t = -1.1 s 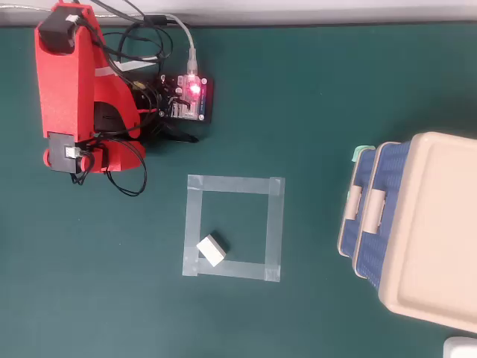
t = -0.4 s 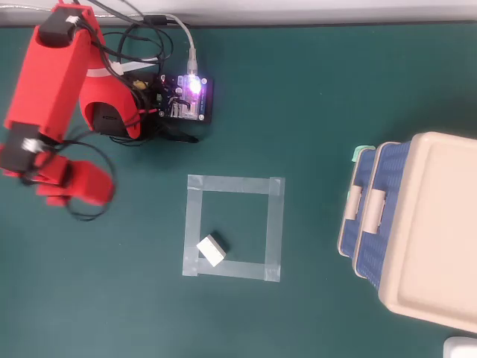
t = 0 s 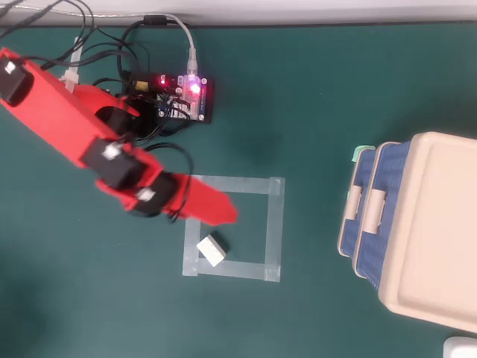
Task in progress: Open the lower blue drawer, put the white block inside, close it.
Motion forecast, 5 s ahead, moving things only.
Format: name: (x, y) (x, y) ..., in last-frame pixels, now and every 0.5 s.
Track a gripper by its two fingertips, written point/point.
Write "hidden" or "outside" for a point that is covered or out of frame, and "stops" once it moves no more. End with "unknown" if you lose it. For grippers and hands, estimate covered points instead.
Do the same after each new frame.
white block: (212, 250) (212, 250) (212, 250) (212, 250) (212, 250) (212, 250) (212, 250) (212, 250) (206, 250) (198, 251) (268, 224)
blue drawer with beige handle: (394, 214) (394, 214) (394, 214) (378, 211) (362, 209) (354, 207) (348, 206) (341, 205) stops
gripper: (214, 210)/(231, 212) (285, 198)/(294, 194) (337, 209)/(346, 206) (350, 197)/(357, 196) (323, 192)/(325, 193) (277, 190)/(283, 193) (187, 231)/(206, 219) (203, 254)/(218, 239) (213, 256)/(226, 244) (206, 252)/(212, 248) (306, 222)/(313, 222)

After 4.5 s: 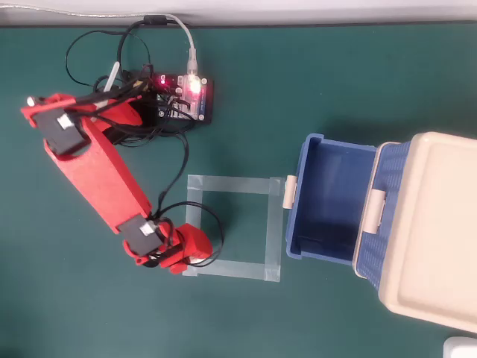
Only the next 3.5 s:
white block: (198, 251) (268, 224) (337, 198) (338, 202) (339, 204) hidden hidden hidden
blue drawer with beige handle: (340, 204) (340, 204) (340, 204) (349, 206) (368, 209) (394, 214) stops
gripper: (206, 252)/(212, 248) (306, 222)/(313, 222) (316, 204)/(330, 204) (221, 185)/(243, 180) (329, 200)/(350, 194) (211, 225)/(235, 229) (122, 182)/(143, 180) (122, 153)/(142, 150)

